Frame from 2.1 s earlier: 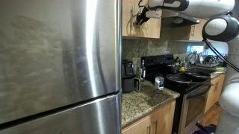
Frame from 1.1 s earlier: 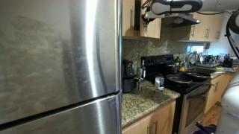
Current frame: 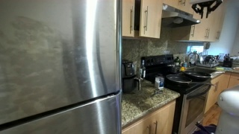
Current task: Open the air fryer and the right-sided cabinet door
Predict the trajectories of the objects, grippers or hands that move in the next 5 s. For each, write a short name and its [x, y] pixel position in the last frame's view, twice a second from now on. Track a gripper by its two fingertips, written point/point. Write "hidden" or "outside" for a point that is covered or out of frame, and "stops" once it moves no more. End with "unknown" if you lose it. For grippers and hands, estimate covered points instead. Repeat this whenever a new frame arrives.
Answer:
gripper: [206, 17]/[204, 17] [197, 21]/[186, 21] [189, 22]/[175, 22] [170, 17]/[159, 17] [166, 18]/[155, 18] [156, 21]/[148, 21] [153, 22]/[145, 22] [146, 25]/[138, 26] [145, 19]/[138, 21] [142, 20]/[139, 21] [140, 21]/[140, 21]

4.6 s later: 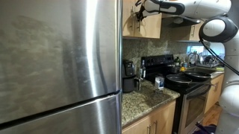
light wooden cabinet door: [148, 19] [148, 19] [151, 18] [153, 18] [149, 19] stops
gripper: [141, 20]/[139, 21] [140, 21]/[140, 21] [145, 19]/[144, 19] [158, 16]/[157, 16] [195, 15]/[193, 16] [188, 16]/[178, 17] [180, 15]/[168, 16] [167, 17]/[158, 16] [164, 20]/[156, 19] [154, 25]/[148, 25] [146, 20]/[140, 20]

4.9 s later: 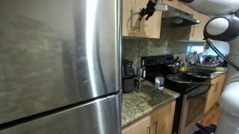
light wooden cabinet door: [148, 19] [148, 19] [148, 19] [148, 19] [148, 19] [151, 18] [154, 18] [149, 19] stops
gripper: [146, 20]/[140, 20] [144, 17]/[138, 17] [142, 18]/[138, 17] [140, 20]/[138, 20] [139, 22]/[139, 22] [143, 21]/[143, 21] [155, 17]/[155, 17] [189, 15]/[187, 15] [183, 19]/[176, 16] [159, 18]/[151, 14] [155, 18]/[148, 14]

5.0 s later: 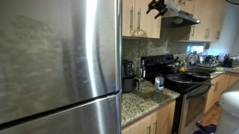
light wooden cabinet door: [148, 19] [148, 19] [148, 19] [148, 19] [148, 19] [148, 19] [148, 19] [149, 19] [153, 19] [160, 18] [166, 18]
gripper: [155, 18]/[148, 14] [150, 22]/[143, 20] [146, 21]/[139, 19] [143, 27]/[136, 25] [139, 26]/[137, 25] [139, 26]/[139, 26] [139, 25]/[139, 25] [142, 24]/[142, 24] [152, 23]/[152, 23] [168, 21]/[168, 21] [204, 25]/[204, 25]

